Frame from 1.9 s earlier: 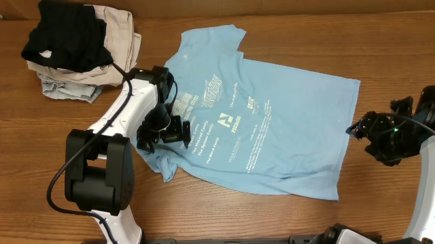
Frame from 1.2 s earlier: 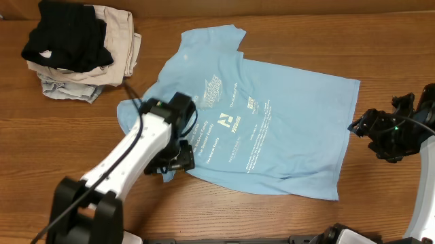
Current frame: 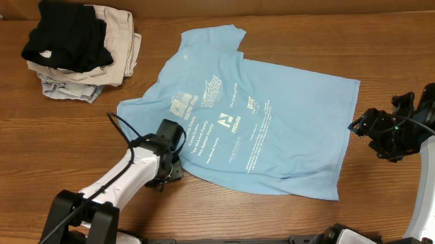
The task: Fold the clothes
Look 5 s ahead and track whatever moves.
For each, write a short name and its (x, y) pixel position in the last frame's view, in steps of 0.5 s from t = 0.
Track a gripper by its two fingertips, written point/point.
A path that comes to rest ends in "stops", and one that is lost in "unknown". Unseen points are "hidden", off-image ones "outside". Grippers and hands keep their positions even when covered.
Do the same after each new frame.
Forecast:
light blue printed T-shirt: (249, 119) (249, 119) (251, 117) (254, 115) (256, 114) (256, 114) (256, 114) (255, 114) (255, 114) (255, 115) (253, 109)
robot's left gripper: (160, 180)/(171, 176) (161, 166)/(166, 165) (152, 178)/(152, 178) (148, 129)/(148, 129) (151, 117)/(151, 116) (153, 109)/(153, 109) (154, 106)/(154, 106) (155, 104)/(155, 104) (155, 103)/(155, 103) (155, 103)/(155, 103) (155, 100)/(155, 100)
robot's right gripper: (349, 128)/(369, 143) (348, 128)/(369, 144) (348, 130)/(368, 145) (343, 144)/(361, 161) (312, 171)/(321, 181) (295, 185)/(313, 199) (290, 194)/(306, 208) (291, 204)/(304, 215) (292, 206)/(305, 218) (293, 207)/(299, 212) (293, 205)/(293, 205)

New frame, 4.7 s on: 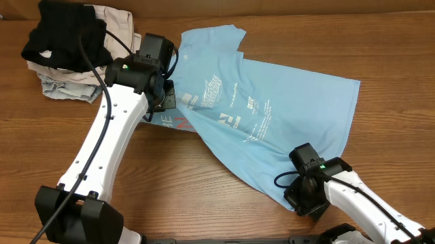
light blue printed T-shirt: (255, 115) (252, 106) (250, 101) stops
robot's left gripper: (155, 103)/(155, 103) (153, 89)/(153, 89) (149, 102)/(149, 102) (147, 109)/(147, 109) (156, 98)/(157, 98) (164, 97)/(165, 97) (170, 94)/(171, 94) (158, 94)/(182, 93) (156, 63)/(190, 68) outside/(215, 7) (182, 13)/(210, 20)
robot's right gripper: (295, 210)/(296, 210) (303, 178)/(303, 178) (349, 165)/(349, 165) (359, 171)/(359, 171) (357, 142)/(357, 142) (346, 125)/(346, 125) (345, 124)/(345, 124) (339, 125)/(350, 132) (339, 101)/(357, 111) (350, 69)/(373, 78) (349, 71)/(373, 80)

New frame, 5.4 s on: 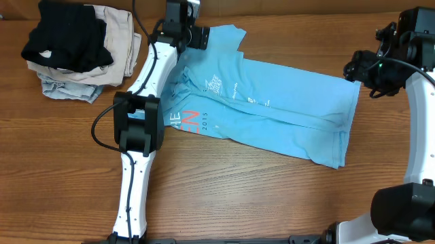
robot's left gripper: (179, 28)/(205, 34) (180, 15)/(213, 23) (179, 2)/(210, 9) (175, 15)/(203, 20) (178, 23)/(204, 28) (181, 30)/(205, 35) (178, 29)/(200, 32) (185, 28)/(190, 28) (185, 17)/(185, 17) (188, 17)/(201, 20) (186, 27)/(201, 31)
robot's right gripper: (344, 74)/(368, 83) (342, 73)/(365, 82) (334, 76)/(357, 84) (330, 77)/(354, 85) (330, 77)/(355, 86) (330, 74)/(355, 82) (330, 72)/(356, 80) (331, 68)/(356, 76) (335, 57)/(358, 63) (327, 68)/(351, 75) (326, 70)/(350, 77)

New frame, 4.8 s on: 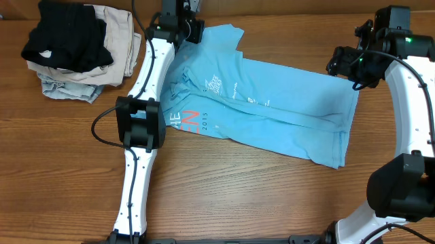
light blue printed T-shirt: (247, 102) (247, 102) (247, 102) (247, 102) (247, 102) (247, 102) (247, 102) (247, 103) (246, 106) (244, 112) (241, 117)
robot's left gripper: (189, 24)/(203, 27) (182, 31)/(202, 36) (195, 35)/(195, 35) (190, 36)/(191, 36) (187, 29)/(187, 29) (187, 30)/(187, 30) (187, 30)/(187, 30) (187, 31)/(187, 31) (182, 19)/(183, 19) (175, 42)/(175, 42) (163, 69)/(163, 69)
robot's right gripper: (327, 69)/(350, 77) (326, 70)/(350, 78) (326, 71)/(350, 78) (327, 65)/(351, 72) (327, 68)/(346, 75) (352, 77)/(369, 86) (352, 80)/(360, 84) (353, 89)/(353, 89) (353, 81)/(353, 81) (355, 96)/(355, 96) (353, 125)/(353, 125)

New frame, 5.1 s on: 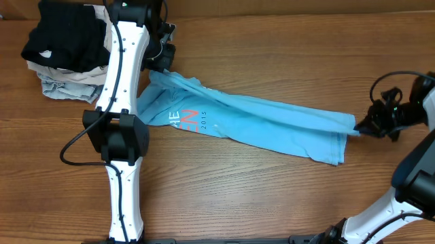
light blue printed T-shirt: (241, 118) (241, 119) (241, 119) (241, 119) (246, 110) (252, 101) (257, 92) (260, 85) (260, 80) (249, 79) (244, 84)
robot's left gripper: (161, 70)/(162, 70) (154, 83)/(172, 87) (176, 53)/(202, 65) (192, 69)/(210, 81) (192, 79)/(197, 82) (193, 69)/(194, 69) (194, 33)/(195, 33) (195, 32)/(195, 32) (190, 2)/(190, 3) (178, 15)/(178, 15) (169, 36)/(169, 36)
robot's right gripper: (354, 129)/(355, 129) (354, 130)/(355, 130) (355, 129)/(355, 129) (355, 129)/(355, 130) (355, 129)/(355, 130) (355, 128)/(356, 128) (356, 122)/(356, 122) (351, 120)/(351, 120) (375, 82)/(375, 82) (352, 103)/(352, 103) (339, 125)/(339, 125)

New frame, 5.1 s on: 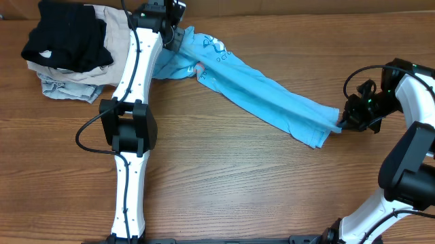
light blue printed T-shirt: (243, 85) (240, 85) (240, 85) (241, 85) (256, 90) (276, 98) (278, 99) (278, 99) (270, 101) (262, 102) (256, 104)
robot's left gripper: (167, 39)/(171, 41) (152, 46)/(167, 50) (141, 12)/(171, 17) outside/(165, 2) (130, 6)/(166, 13) (167, 28)/(194, 37) (203, 54)/(221, 64) (195, 74)/(218, 82) (173, 93)/(200, 101) (161, 74)/(192, 81) (143, 52)/(177, 56)
robot's right gripper: (338, 127)/(338, 127) (315, 115)/(337, 127) (311, 121)/(332, 133) (317, 137)/(320, 139) (361, 140)/(361, 140) (388, 85)/(416, 109) (369, 80)/(399, 101) (356, 78)/(387, 97) (335, 82)/(366, 98) (348, 88)/(378, 103) (356, 108)/(381, 121)

